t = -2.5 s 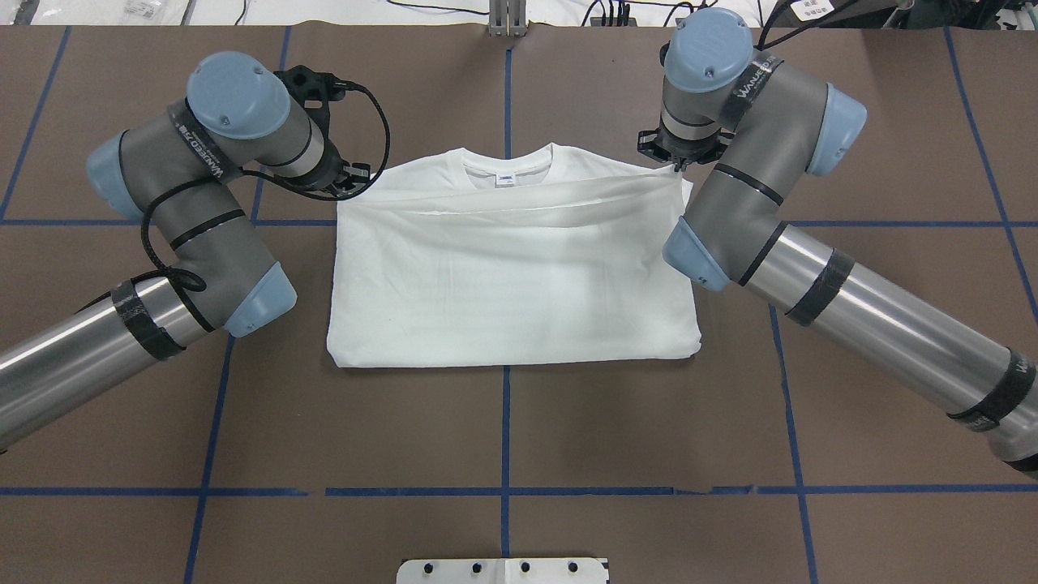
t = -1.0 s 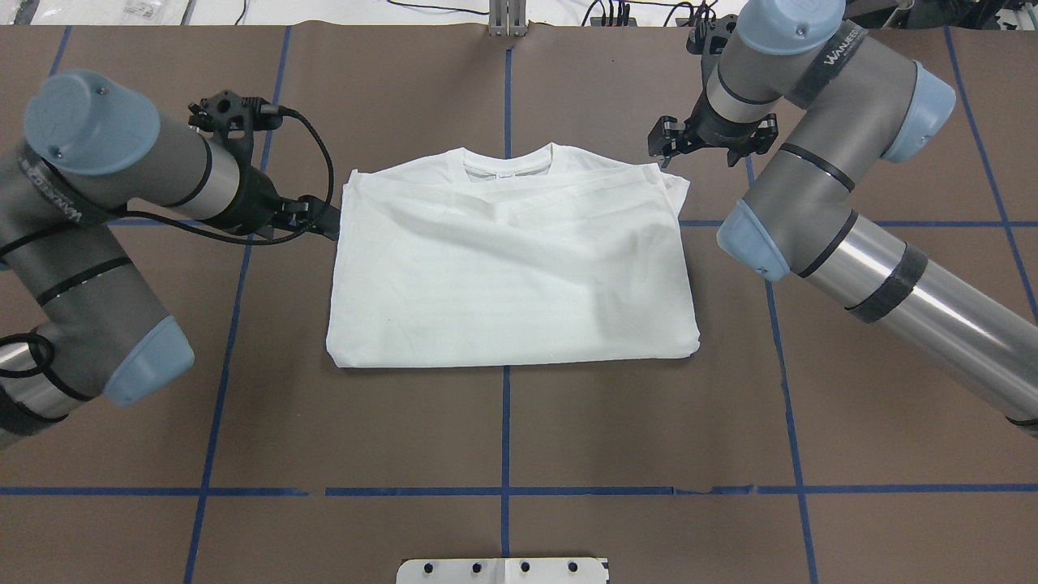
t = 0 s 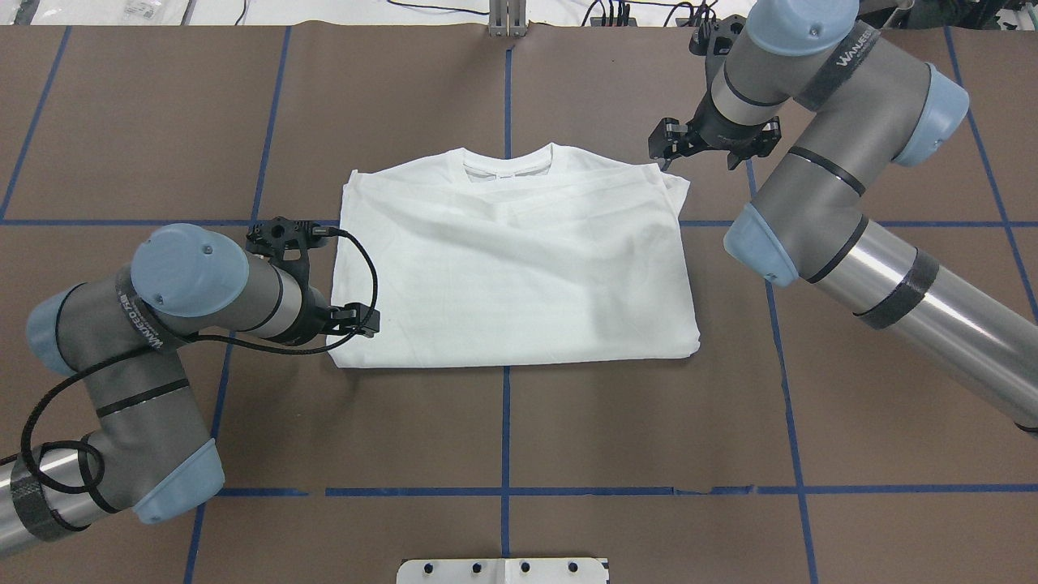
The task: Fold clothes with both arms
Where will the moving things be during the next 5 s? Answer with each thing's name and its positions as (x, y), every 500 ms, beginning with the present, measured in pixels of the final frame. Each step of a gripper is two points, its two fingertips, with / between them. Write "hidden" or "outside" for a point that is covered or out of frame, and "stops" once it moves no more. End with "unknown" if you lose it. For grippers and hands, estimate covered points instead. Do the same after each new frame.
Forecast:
white T-shirt: (513, 263) (513, 263) (513, 263) (513, 263) (453, 267) (384, 252) (378, 245) (372, 238) (367, 232) stops
robot's left gripper: (310, 331)/(370, 329) (319, 346)/(377, 346) (343, 347)/(373, 346) (341, 346)/(343, 346) (244, 286)/(245, 287) (211, 165)/(212, 165) (222, 109)/(230, 111) (190, 108)/(240, 125) stops
robot's right gripper: (663, 166)/(724, 164) (662, 165)/(724, 164) (663, 165)/(724, 164) (663, 165)/(724, 164) (661, 165)/(723, 164) (654, 166)/(716, 166) (605, 179)/(667, 182) (497, 209)/(552, 229) (484, 260)/(528, 283) (499, 276)/(537, 295) (519, 289)/(521, 290)

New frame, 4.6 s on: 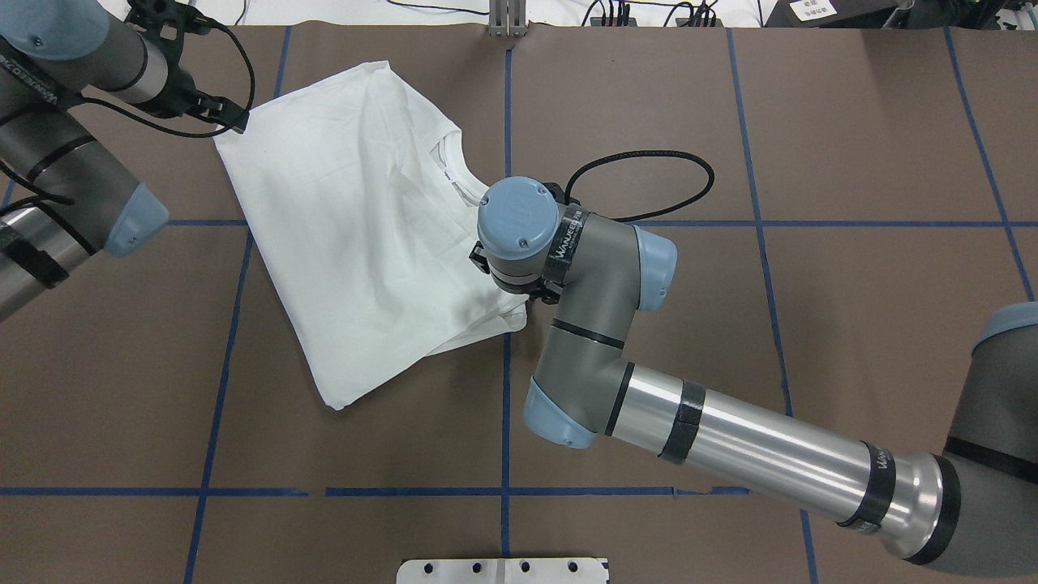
white T-shirt: (367, 232) (367, 232) (368, 233) (379, 240) (388, 245) (388, 245) (388, 245) (388, 245) (388, 245) (396, 242) (428, 266)
robot's right gripper: (502, 279)/(534, 295) (519, 289)/(520, 289) (514, 288)/(516, 289) (539, 306)/(541, 306) (518, 319)/(549, 333) (500, 332)/(553, 362) (505, 332)/(552, 362) (507, 333)/(538, 354) (519, 329)/(528, 335) (547, 309)/(550, 310) (612, 338)/(615, 339)

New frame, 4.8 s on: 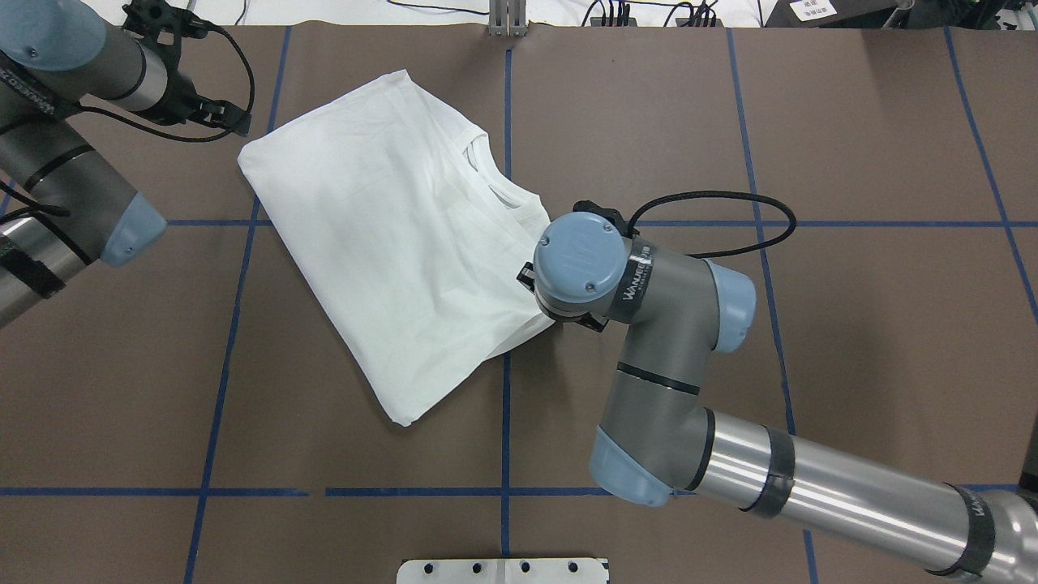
white T-shirt: (405, 242) (457, 297) (463, 309) stops
robot's left gripper: (190, 118)/(246, 132) (195, 128)/(250, 140) (215, 141)/(270, 150) (269, 219)/(324, 218) (303, 348)/(360, 337) (330, 435)/(384, 416) (347, 465)/(394, 445) (364, 481)/(411, 462) (381, 480)/(405, 471) (395, 477)/(395, 476) (395, 477)/(396, 477)
robot's right gripper: (590, 311)/(593, 313) (600, 391)/(603, 393) (566, 442)/(571, 444) (549, 400)/(600, 419) (549, 394)/(610, 416) (560, 395)/(619, 417) (560, 395)/(618, 417) (560, 396)/(619, 418) (563, 396)/(622, 418) (567, 402)/(624, 435) (565, 432)/(619, 471)

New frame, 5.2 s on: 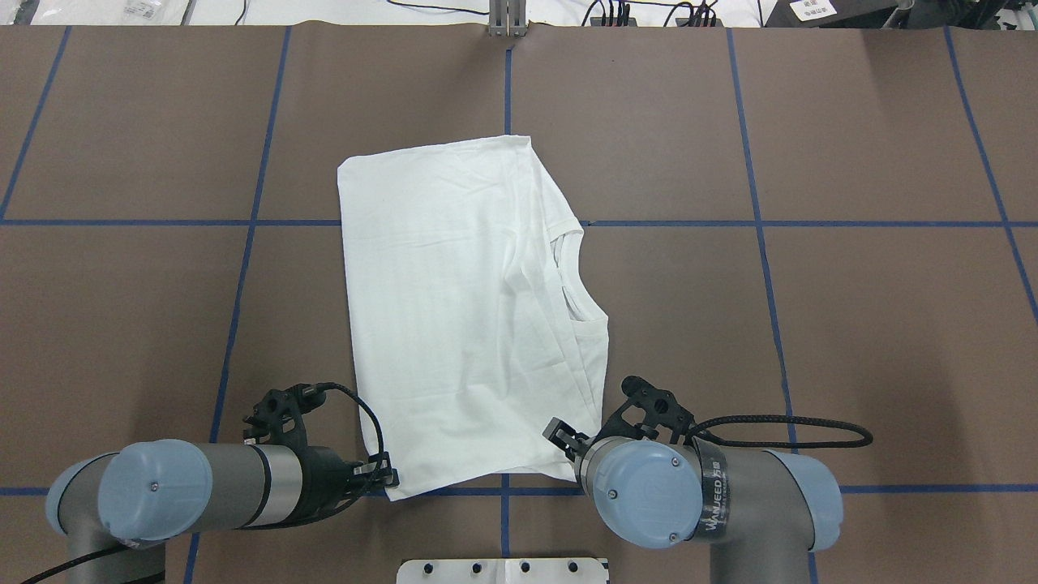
white T-shirt: (464, 316) (464, 316) (464, 316) (464, 316) (464, 316) (464, 316) (464, 316) (464, 317) (464, 318) (467, 340) (460, 360)
robot's left gripper: (395, 477)/(396, 477) (395, 477)/(396, 477) (395, 477)/(395, 477) (395, 477)/(396, 477) (395, 477)/(396, 477) (395, 478)/(396, 478) (395, 478)/(396, 477) (395, 477)/(396, 477) (396, 479)/(397, 479) (386, 495)/(387, 495) (368, 470)/(369, 470)
robot's right gripper: (565, 440)/(618, 478) (565, 451)/(613, 485) (570, 456)/(608, 483) (569, 457)/(601, 479) (566, 456)/(597, 477) (566, 454)/(597, 475) (568, 455)/(596, 474) (580, 463)/(582, 464) (583, 454)/(584, 454) (603, 460)/(604, 460) (594, 428)/(595, 429)

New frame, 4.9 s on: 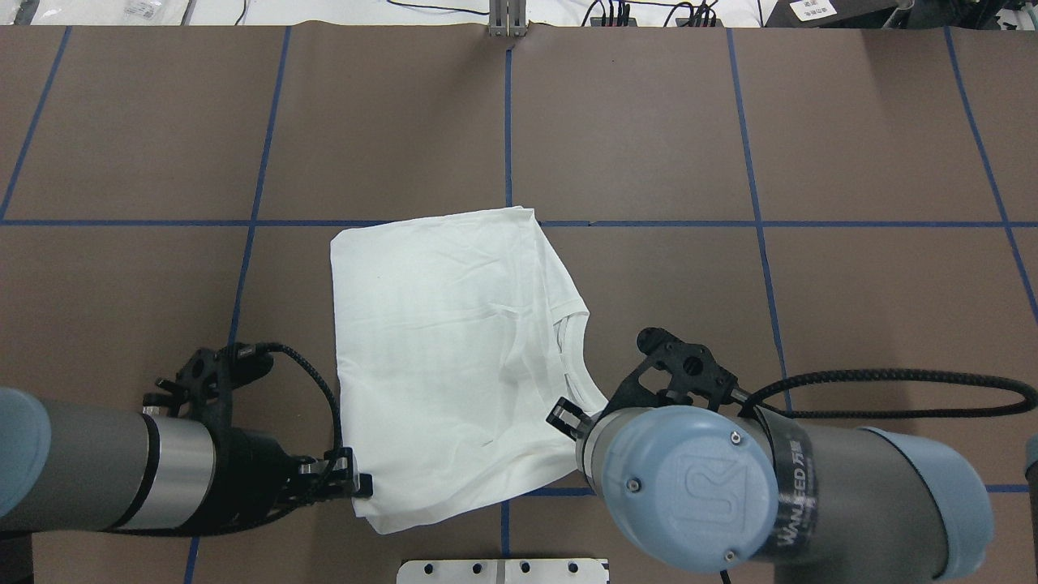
white T-shirt: (459, 367) (463, 324) (445, 298) (430, 271) stops
robot's left gripper: (370, 489)/(371, 489) (371, 325)/(372, 324) (347, 225)/(348, 225) (332, 194)/(334, 194) (294, 178)/(343, 182) (243, 165)/(299, 178) (235, 164)/(291, 178) (235, 164)/(291, 177) (236, 162)/(293, 175) (193, 149)/(253, 166) outside/(43, 143)
robot's right gripper: (596, 443)/(597, 444) (561, 317)/(562, 317) (521, 232)/(522, 232) (522, 204)/(522, 205) (502, 196)/(522, 204) (456, 216)/(511, 235) (457, 230)/(510, 244) (498, 177)/(549, 188) (533, 116)/(587, 124) (605, 66)/(669, 67) (833, 62)/(897, 48)

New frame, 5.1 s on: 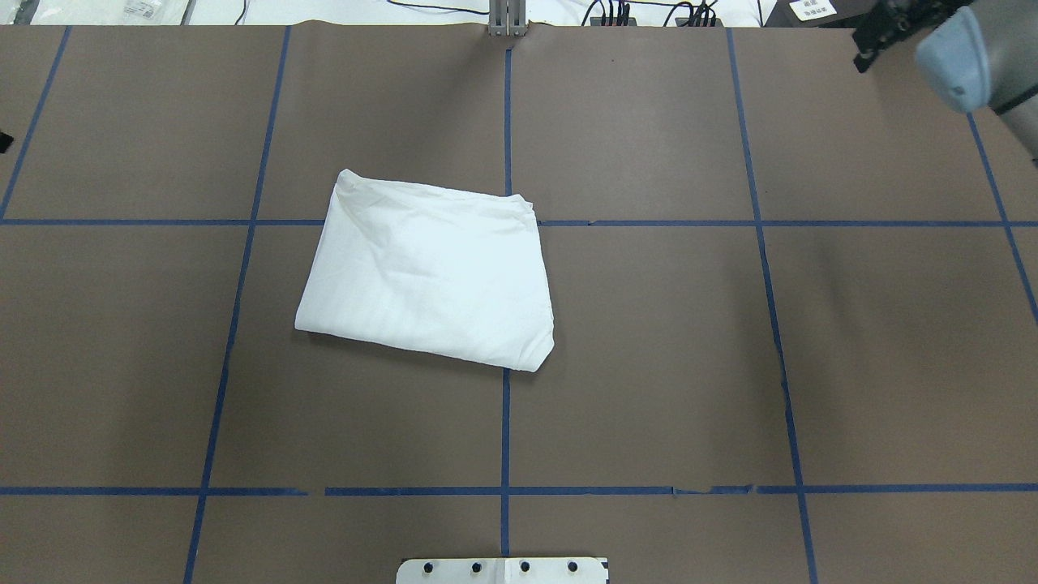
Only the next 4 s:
robot's left gripper: outside/(10, 145) outside outside outside stops
robot's right gripper: (860, 70)/(923, 54) outside outside stops

